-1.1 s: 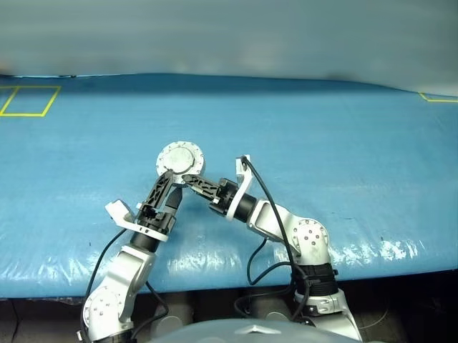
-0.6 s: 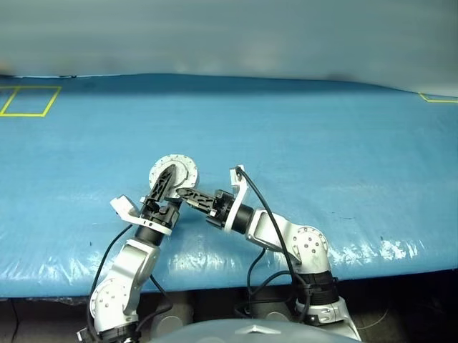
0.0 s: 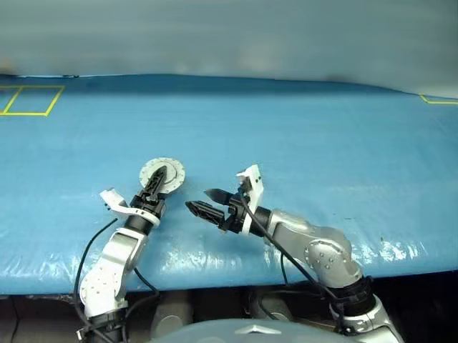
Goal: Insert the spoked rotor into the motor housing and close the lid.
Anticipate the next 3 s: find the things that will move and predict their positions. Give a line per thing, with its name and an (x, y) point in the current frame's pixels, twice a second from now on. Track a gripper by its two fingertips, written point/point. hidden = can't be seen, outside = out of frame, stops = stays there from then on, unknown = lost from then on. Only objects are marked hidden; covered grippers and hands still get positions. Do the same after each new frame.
round silver motor housing: (162, 177) (164, 149) (175, 137) (171, 143) (165, 150) (171, 147) (172, 146)
left gripper: (165, 166)/(165, 176) (168, 141)/(167, 149) (180, 129)/(179, 137) (177, 151)/(170, 157) (171, 177)/(156, 182) (180, 187)/(154, 179) (189, 193)/(161, 182)
right gripper: (185, 203)/(204, 191) (213, 209)/(236, 190) (215, 208)/(240, 190) (209, 208)/(233, 191) (203, 207)/(225, 189) (215, 210)/(240, 194) (218, 210)/(243, 194)

